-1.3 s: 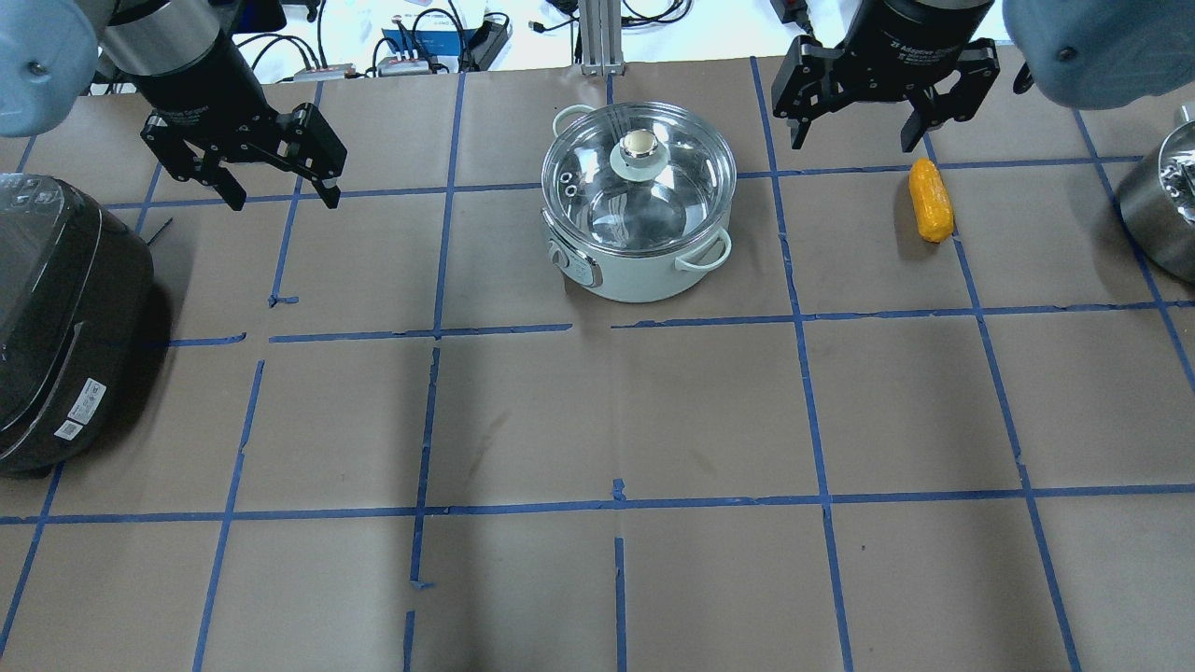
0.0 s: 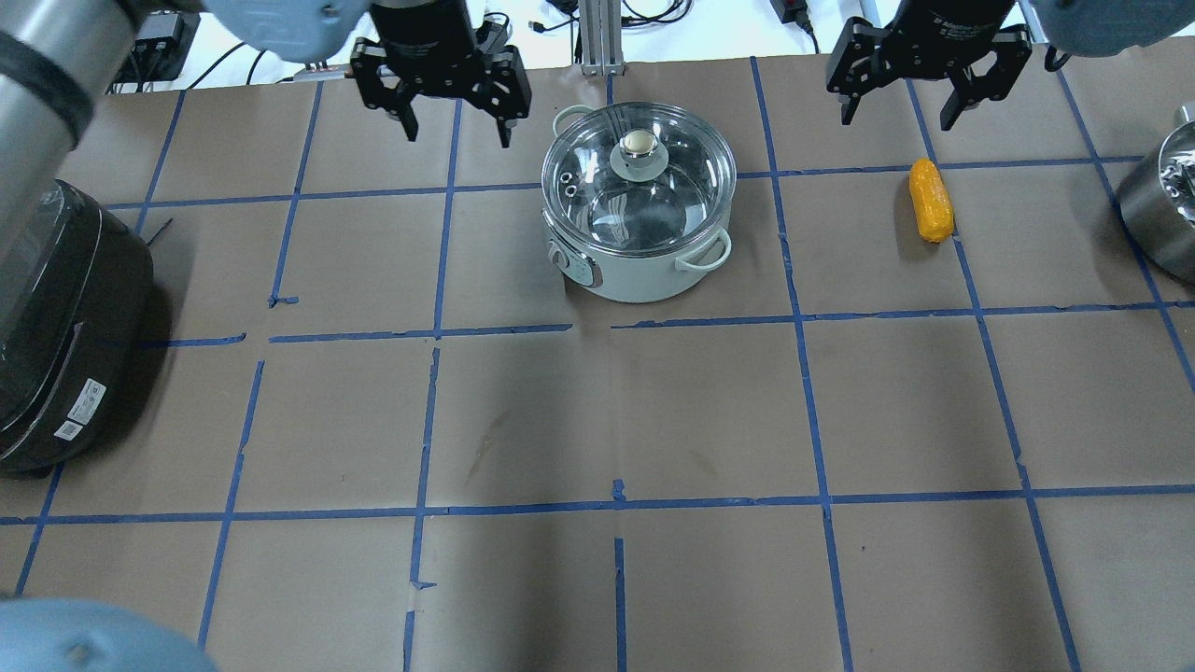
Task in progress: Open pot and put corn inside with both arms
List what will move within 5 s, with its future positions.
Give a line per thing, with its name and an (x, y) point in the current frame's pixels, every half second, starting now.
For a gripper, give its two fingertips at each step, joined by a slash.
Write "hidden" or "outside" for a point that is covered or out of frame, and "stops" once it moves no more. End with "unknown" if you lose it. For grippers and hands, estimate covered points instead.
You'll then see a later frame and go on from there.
glass pot lid: (639, 177) (639, 177) (639, 177) (639, 177) (639, 177) (639, 177) (642, 176) (608, 151) (507, 115) (368, 141) (325, 208)
yellow corn cob: (930, 200) (930, 200) (930, 200) (931, 198) (932, 196) (924, 165) (861, 127) (818, 106) (749, 101) (660, 147) (634, 185)
robot's left gripper: (416, 141)/(501, 146) (542, 130)/(619, 132) (584, 134)/(660, 131) (612, 150)/(685, 142) (612, 154)/(684, 148) (610, 163)/(682, 156) (617, 165)/(671, 160) (614, 145)/(654, 141) (481, 95)/(524, 90) (332, 118)/(371, 112) (297, 204)/(332, 197)
robot's right gripper: (844, 117)/(935, 123) (867, 150)/(937, 149) (893, 182)/(949, 178) (900, 199)/(950, 195) (914, 192)/(940, 190) (908, 158)/(935, 156) (839, 117)/(867, 113) (800, 88)/(828, 85) (730, 85)/(759, 82) (628, 137)/(656, 134) (612, 170)/(649, 165)

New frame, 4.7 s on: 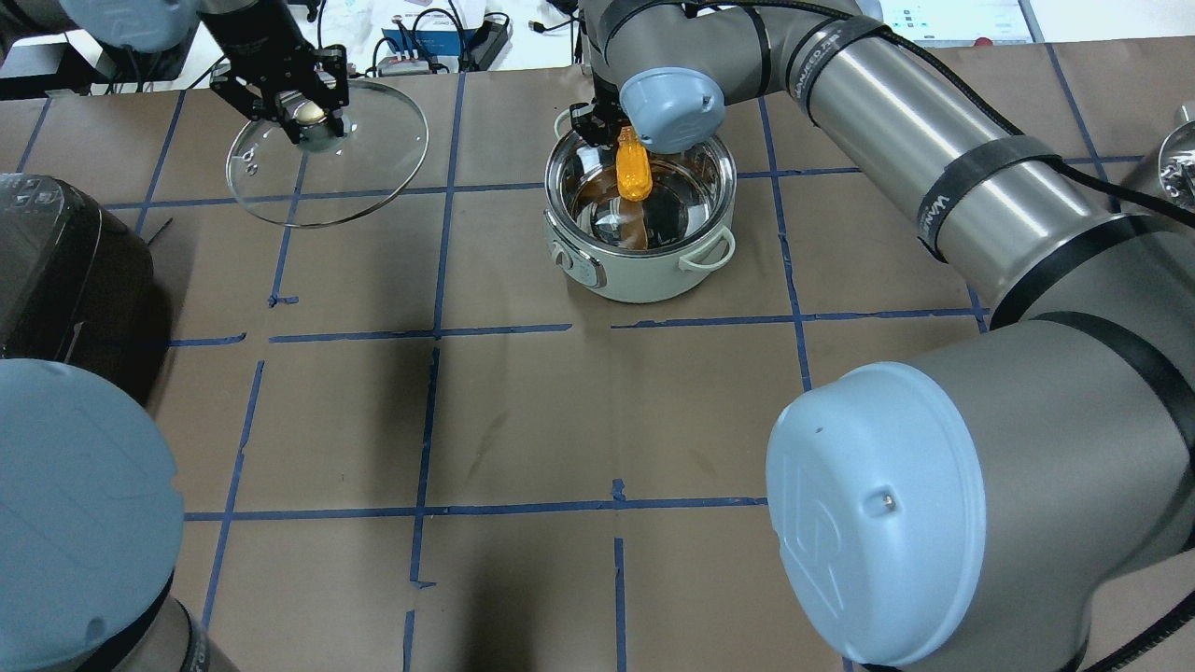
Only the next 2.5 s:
glass pot lid: (327, 153) (327, 225) (342, 245) (351, 258) stops
yellow corn cob: (633, 162) (635, 191) stops
robot's left gripper: (305, 142)/(342, 136) (304, 222)/(338, 216) (319, 252)/(351, 245) (333, 252)/(365, 245) (291, 244)/(358, 230) (195, 223)/(285, 211)
robot's right gripper: (619, 151)/(647, 148) (608, 170)/(654, 163) (614, 120)/(687, 110) (718, 113)/(807, 107) (752, 140)/(848, 135) (754, 150)/(850, 145)

